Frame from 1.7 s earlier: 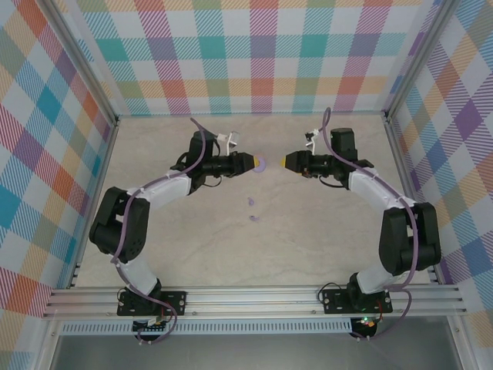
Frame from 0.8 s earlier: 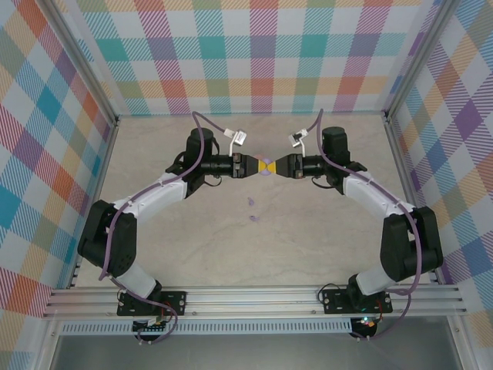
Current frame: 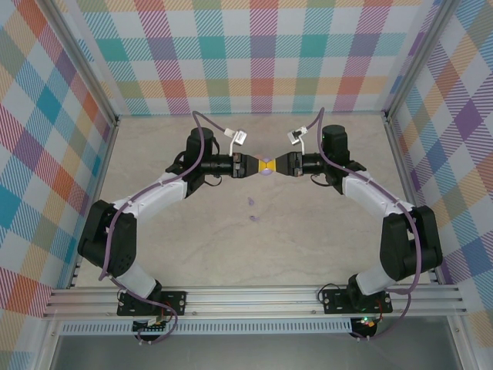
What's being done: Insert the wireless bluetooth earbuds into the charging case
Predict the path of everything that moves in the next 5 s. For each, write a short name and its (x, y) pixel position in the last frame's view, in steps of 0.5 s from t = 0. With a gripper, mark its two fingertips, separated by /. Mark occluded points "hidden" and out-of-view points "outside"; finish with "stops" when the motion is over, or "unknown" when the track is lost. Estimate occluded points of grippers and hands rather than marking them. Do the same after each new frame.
purple earbud charging case: (266, 166) (266, 167) (266, 167) (266, 167) (266, 166) (266, 167) (265, 172) (267, 173) (270, 176) (270, 177) (259, 177)
robot's left gripper: (264, 166)/(266, 167) (264, 166)/(267, 167) (264, 168)/(267, 169) (265, 170)/(268, 171) (266, 172)/(267, 172) (262, 168)/(264, 170) (267, 175)/(269, 179) (267, 175)/(268, 179) (270, 180)/(272, 184) (268, 180)/(270, 184) (256, 178)/(257, 182)
robot's right gripper: (267, 166)/(268, 166) (267, 166)/(268, 166) (267, 167)/(268, 167) (267, 166)/(268, 166) (267, 167)/(269, 167) (272, 166)/(277, 164) (268, 175)/(276, 171) (271, 175)/(279, 170) (274, 170)/(285, 165) (284, 163)/(296, 159) (284, 177)/(296, 177)

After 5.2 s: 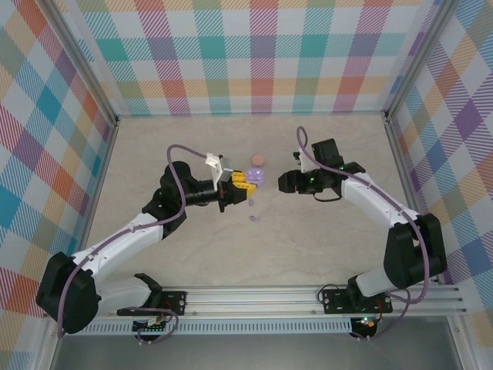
robot's right gripper: (278, 186)/(289, 186) (259, 203)/(270, 203) (246, 201)/(256, 200) (246, 202)/(255, 201) (252, 201)/(257, 200) (271, 203)/(276, 201) (272, 204)/(281, 202) (269, 203)/(274, 202) (271, 207)/(275, 207) (278, 204)/(282, 203) (281, 200)/(285, 199)

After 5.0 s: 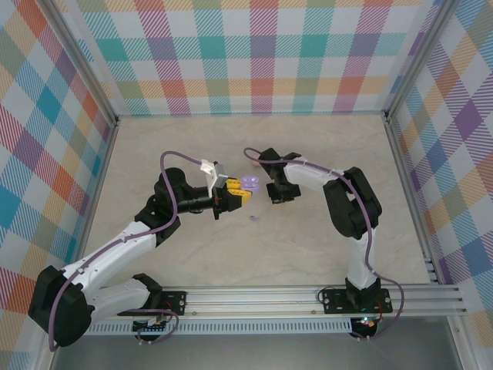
purple earbud charging case: (250, 184) (250, 184) (250, 185) (250, 184) (250, 183) (250, 183) (250, 183) (250, 183) (251, 180) (251, 176) (252, 174)
purple earbud: hidden (279, 197) (279, 197) (279, 197) (279, 197) (279, 197) (279, 197) (280, 197) (280, 188) (280, 178) (278, 171)
robot's left gripper: (248, 188)/(249, 192) (248, 188)/(249, 192) (248, 188)/(250, 193) (249, 188)/(250, 193) (249, 187)/(250, 191) (249, 187)/(250, 191) (248, 186)/(250, 191) (249, 187)/(250, 191) (250, 187)/(252, 190) (251, 182)/(253, 185) (250, 176)/(252, 179)
robot's right gripper: (282, 200)/(285, 199) (278, 195)/(284, 194) (272, 192)/(282, 192) (274, 196)/(283, 195) (274, 195)/(282, 195) (274, 196)/(282, 195) (276, 196)/(282, 195) (278, 194)/(283, 195) (280, 192)/(284, 194) (280, 175)/(283, 177) (278, 164)/(282, 165)

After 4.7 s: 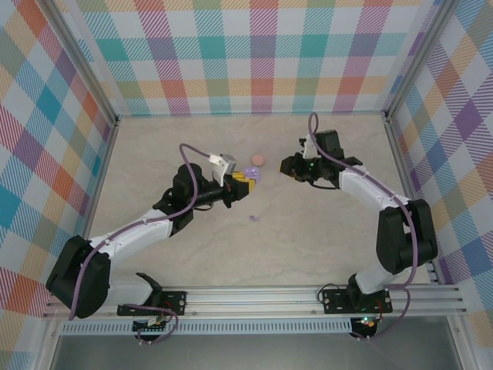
purple earbud: (280, 174) (277, 169) (275, 163) (265, 166) (260, 170) (260, 171) (259, 173) stops
robot's right gripper: (279, 169)/(282, 171) (279, 159)/(282, 161) (277, 156)/(280, 156) (263, 164)/(265, 163) (263, 163)/(266, 162) (260, 165)/(263, 163) (259, 167)/(263, 165) stops

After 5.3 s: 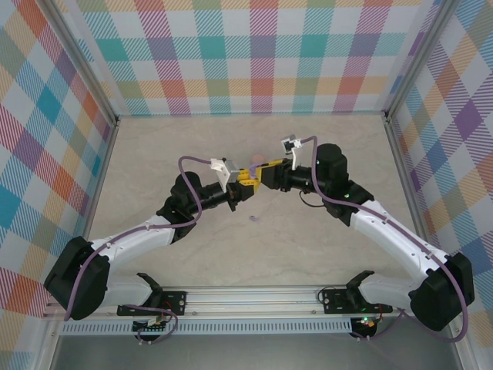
purple earbud charging case: (255, 172) (255, 171) (254, 170) (255, 172) (256, 173) (256, 174) (250, 173) (244, 174) (237, 176) (231, 177) (230, 176)
purple earbud: (256, 174) (257, 173) (256, 172) (257, 173) (258, 175) (258, 176) (252, 175) (247, 176) (239, 179) (233, 179) (232, 179)
robot's left gripper: (257, 177)/(259, 180) (256, 176)/(258, 180) (255, 175)/(257, 179) (257, 176)/(259, 180) (258, 178)/(260, 182) (258, 180)/(260, 184) (251, 178)/(254, 182) (243, 178)/(246, 182) (235, 181)/(238, 185) (229, 181)/(232, 186) (228, 181)/(231, 185)
robot's right gripper: (256, 171)/(262, 167) (259, 175)/(266, 170) (262, 173)/(264, 172) (261, 173)/(264, 171) (261, 172)/(264, 171) (260, 173)/(264, 171) (273, 170)/(280, 168) (266, 194)/(274, 192) (258, 214)/(268, 212) (248, 217)/(259, 215) (249, 219)/(259, 216)

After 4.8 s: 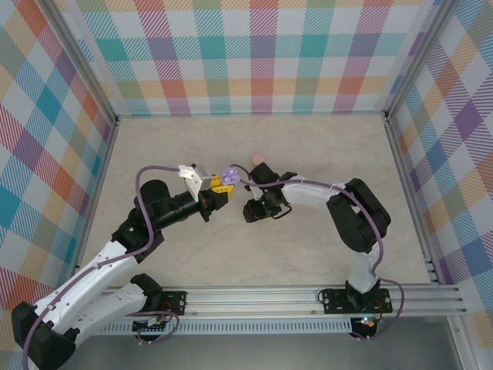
robot's right gripper: (248, 219)/(258, 215) (255, 216)/(264, 213) (259, 214)/(269, 211) (261, 217)/(269, 214) (261, 216)/(269, 214) (264, 215)/(270, 213) (272, 206)/(277, 206) (274, 202)/(282, 202) stops

